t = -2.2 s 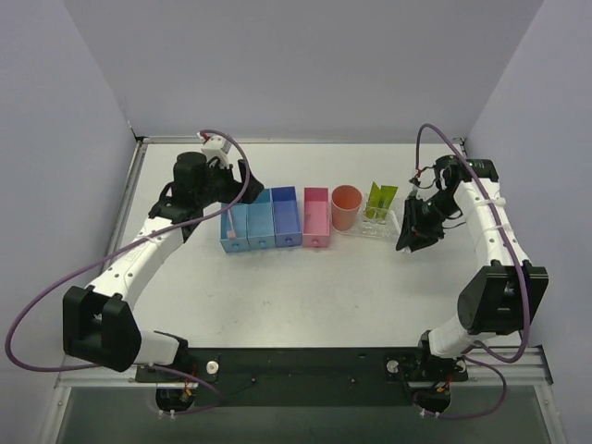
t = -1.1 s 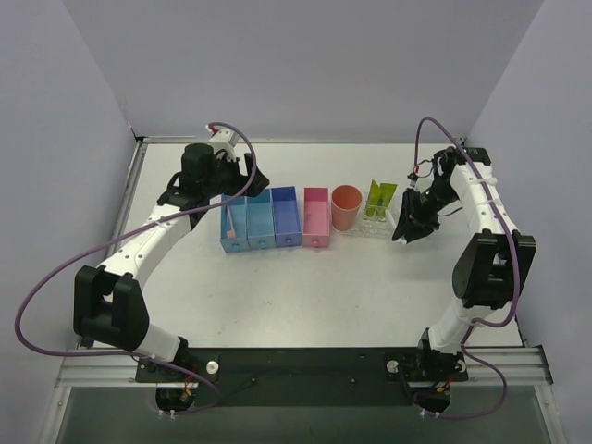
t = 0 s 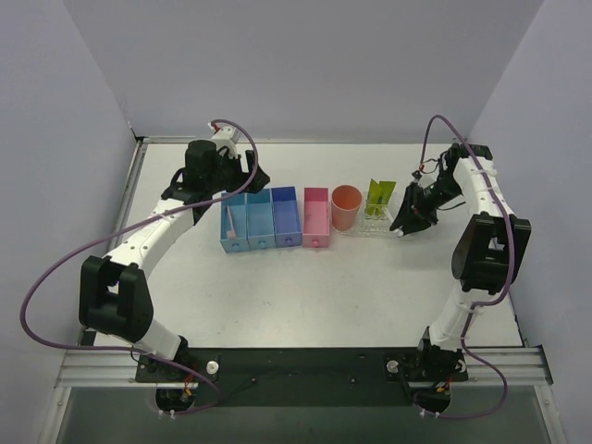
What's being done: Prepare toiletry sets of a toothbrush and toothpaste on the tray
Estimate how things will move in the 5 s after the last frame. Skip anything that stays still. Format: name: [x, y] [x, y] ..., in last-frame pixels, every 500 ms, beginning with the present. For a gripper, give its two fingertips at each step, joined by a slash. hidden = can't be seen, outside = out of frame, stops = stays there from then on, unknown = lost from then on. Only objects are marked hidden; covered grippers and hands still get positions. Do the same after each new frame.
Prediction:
white toothbrush: [393, 216] [396, 213] [396, 213] [390, 217] [371, 230] [349, 248] [342, 262] [340, 264] [340, 260] [350, 236] [355, 228]
robot's left gripper: [247, 176]/[268, 178] [249, 178]/[270, 179] [250, 177]/[270, 179] [261, 175]/[281, 182] [316, 176]/[328, 195] [350, 226]/[350, 257] [348, 245]/[345, 274] [348, 259]/[347, 271] [347, 268]/[346, 271] [349, 239]/[350, 241] [352, 238]/[353, 240]
robot's right gripper: [392, 230]/[397, 235] [395, 226]/[400, 231] [394, 224]/[398, 230] [395, 230]/[400, 236] [362, 243]/[367, 248] [353, 269]/[358, 274] [350, 276]/[355, 280] [349, 275]/[353, 279] [350, 267]/[354, 271] [353, 234]/[369, 240] [358, 224]/[372, 227]

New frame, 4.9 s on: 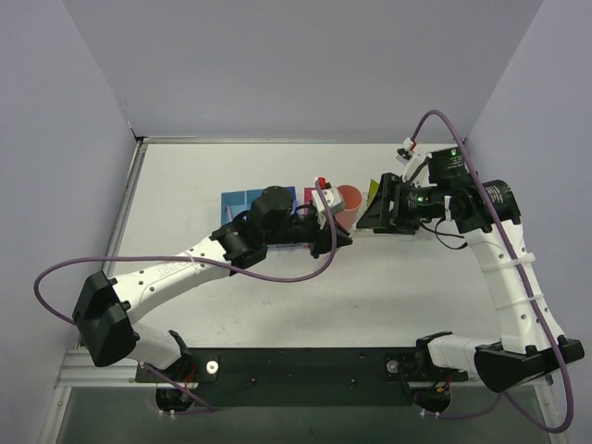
white toothbrush: [355, 228] [357, 230] [358, 229] [395, 224] [416, 210] [422, 203] [416, 206] [403, 211] [393, 213] [386, 212] [386, 210]
robot's left gripper: [352, 238]/[352, 240] [352, 239]/[353, 241] [352, 239]/[353, 241] [301, 183]/[315, 193] [267, 167]/[284, 175] [258, 167]/[275, 173] [258, 167]/[275, 173] [256, 167]/[273, 173] stops
robot's right gripper: [358, 225]/[373, 228] [358, 222]/[367, 225] [357, 223]/[363, 224] [394, 215]/[401, 217] [425, 198]/[432, 202] [423, 196]/[430, 200] [418, 199]/[424, 203] [413, 204]/[419, 208] [407, 202]/[413, 206] [400, 201]/[406, 205] [401, 199]/[407, 203]

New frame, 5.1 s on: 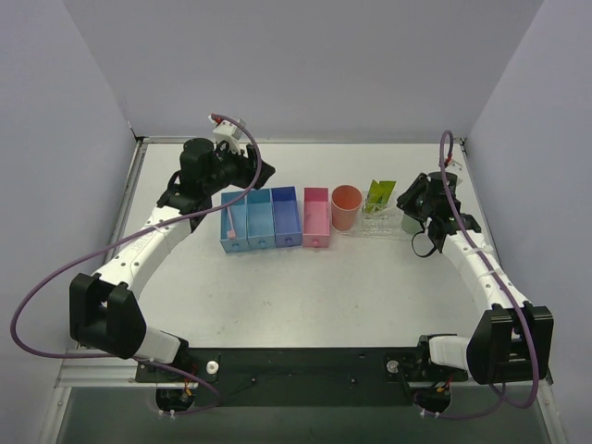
pink toothbrush: [230, 221] [230, 221] [230, 221] [230, 221] [230, 221] [230, 221] [230, 221] [231, 216] [255, 199] [298, 177] [335, 189]
robot's left gripper: [257, 164]/[274, 168] [258, 165]/[274, 169] [257, 165]/[273, 169] [230, 195]/[243, 194] [228, 226]/[238, 224] [224, 234]/[235, 231] [226, 236]/[235, 234] [226, 235]/[233, 233] [222, 224]/[229, 223] [267, 199]/[275, 200] [322, 206]/[330, 209]
robot's right gripper: [400, 198]/[408, 203] [397, 195]/[414, 204] [399, 191]/[416, 200] [406, 175]/[425, 183] [402, 172]/[421, 179] [399, 174]/[417, 181] [398, 174]/[416, 181] [398, 174]/[416, 181] [398, 174]/[416, 181] [414, 173]/[433, 180] [435, 172]/[459, 178]

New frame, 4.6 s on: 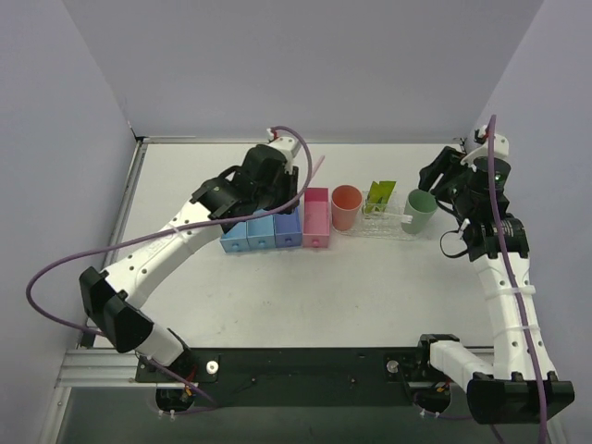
pink toothbrush: [312, 175] [343, 194] [361, 210] [360, 213] [359, 217] [357, 218] [356, 218] [356, 220] [356, 219] [358, 218] [362, 217]
robot's left gripper: [289, 199]/[297, 201] [333, 208]/[340, 211] [339, 224]/[346, 228] [341, 228]/[348, 231] [341, 227]/[348, 231] [341, 225]/[348, 228] [343, 225]/[350, 227] [344, 227]/[351, 230] [344, 226]/[351, 228] [345, 224]/[352, 226] [349, 221]/[356, 224]
robot's right gripper: [423, 171]/[444, 178] [436, 175]/[461, 181] [438, 181]/[464, 187] [437, 183]/[464, 188] [436, 185]/[462, 191] [436, 188]/[463, 194] [437, 190]/[465, 197] stops

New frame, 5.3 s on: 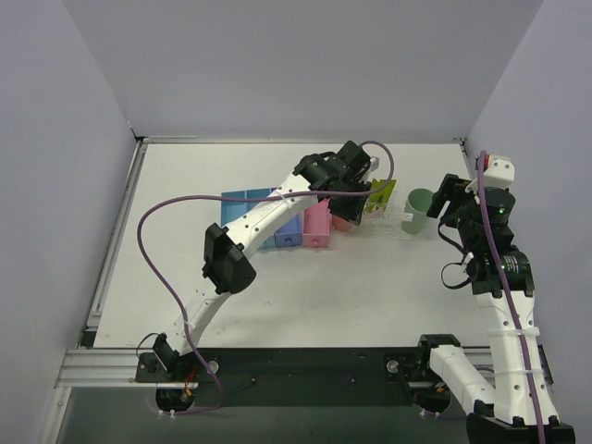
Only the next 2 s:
pink toothbrush: [365, 216] [373, 214] [379, 212] stops
robot's left gripper: [351, 221]/[359, 223] [353, 219]/[365, 223] [353, 217]/[366, 222] [345, 201]/[358, 208] [241, 189]/[260, 189]
robot's right gripper: [436, 195]/[465, 201] [436, 195]/[465, 201] [435, 195]/[464, 201] [416, 197]/[439, 200] [393, 197]/[414, 202]

